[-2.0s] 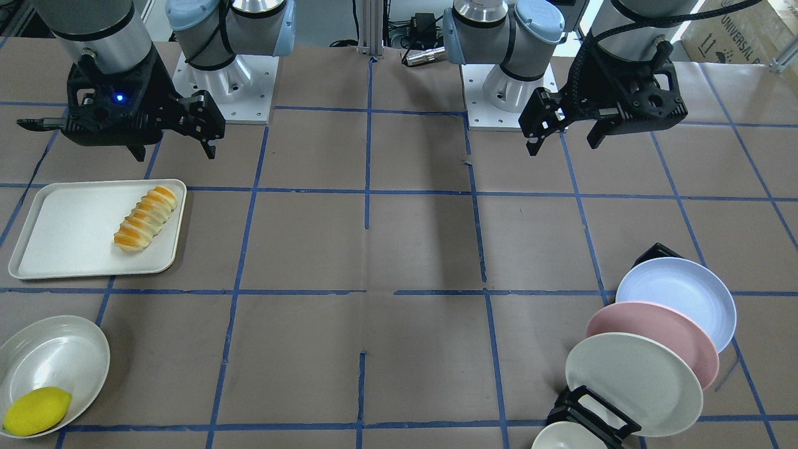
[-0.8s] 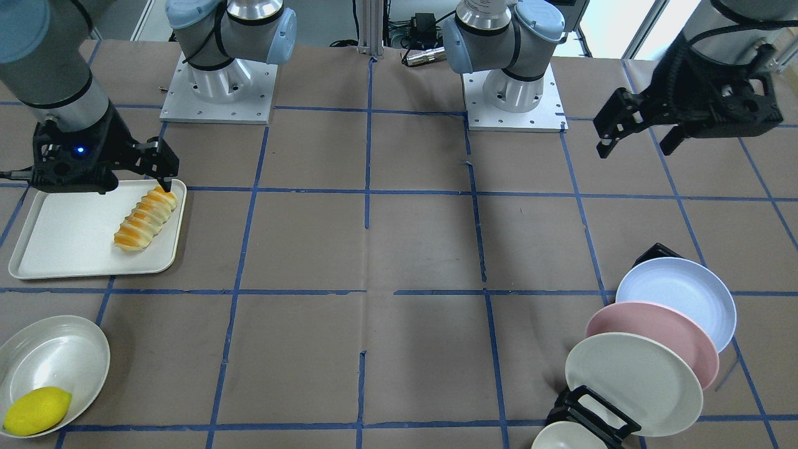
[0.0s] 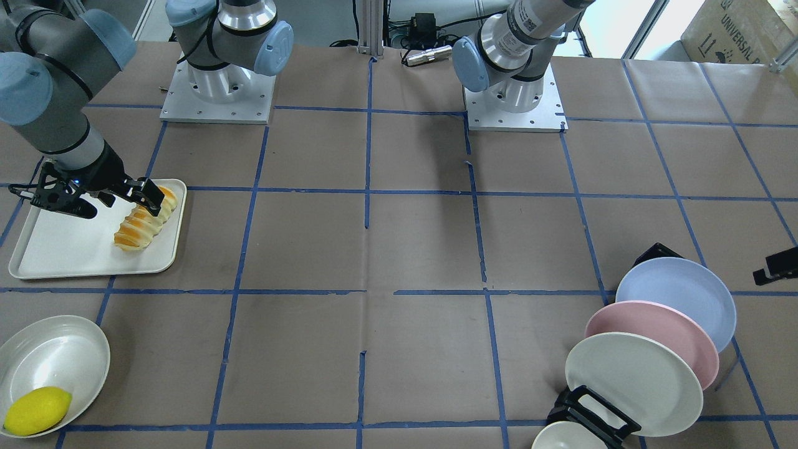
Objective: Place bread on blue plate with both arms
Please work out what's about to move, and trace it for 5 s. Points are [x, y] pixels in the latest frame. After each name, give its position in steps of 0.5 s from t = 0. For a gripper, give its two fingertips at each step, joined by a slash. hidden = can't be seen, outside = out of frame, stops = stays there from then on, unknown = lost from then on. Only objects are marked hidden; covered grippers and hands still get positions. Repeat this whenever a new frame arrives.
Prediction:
striped bread roll: [145, 218] [145, 218] [146, 218] [139, 206] [133, 194] [158, 180] [183, 166] [205, 158] [220, 174] [234, 190] [253, 208]
blue plate: [676, 307] [676, 307] [676, 307] [675, 306] [674, 303] [660, 264] [646, 226] [616, 203] [530, 235] [445, 267] [368, 296]
robot's left gripper: outside/[757, 275] [794, 334]/[755, 326] [745, 333]/[714, 326] [722, 320]/[702, 316] [718, 317]/[715, 316] [744, 297]/[741, 296] [739, 242]/[736, 241] [658, 200]/[655, 199] [543, 222]/[539, 221] [456, 275]/[451, 273] [407, 311]/[403, 309]
robot's right gripper: [157, 214]/[115, 205] [155, 231]/[121, 222] [166, 232]/[135, 222] [159, 232]/[145, 228] [140, 204]/[131, 202] [120, 167]/[109, 166] [173, 166]/[162, 166] [215, 168]/[205, 170] [214, 170]/[203, 171] [219, 178]/[209, 179] [263, 218]/[253, 219]

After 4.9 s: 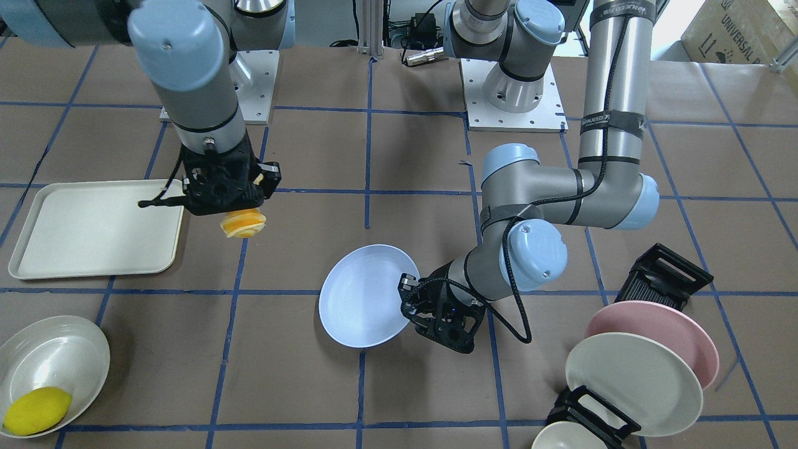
striped bread roll: [247, 205] [296, 236] [326, 260] [341, 278] [357, 295] [362, 303] [364, 308] stops
blue plate: [369, 296] [360, 304] stops
robot's left gripper: [411, 308]/[407, 306] [413, 321]/[398, 315] [516, 297]/[470, 286] [580, 226]/[524, 220] [589, 165]/[529, 160] [593, 163]/[534, 162] [574, 159]/[516, 154] [574, 159]/[516, 153] [574, 159]/[516, 154] [579, 159]/[521, 154] [594, 155]/[535, 155]
robot's right gripper: [253, 211]/[243, 213] [317, 254]/[309, 256] [326, 266]/[317, 268] [340, 292]/[332, 294] [362, 304]/[353, 305] [361, 307]/[352, 309] [373, 307]/[343, 313] [378, 307]/[330, 316] [335, 298]/[276, 307] [238, 292]/[164, 294] [220, 206]/[145, 210]

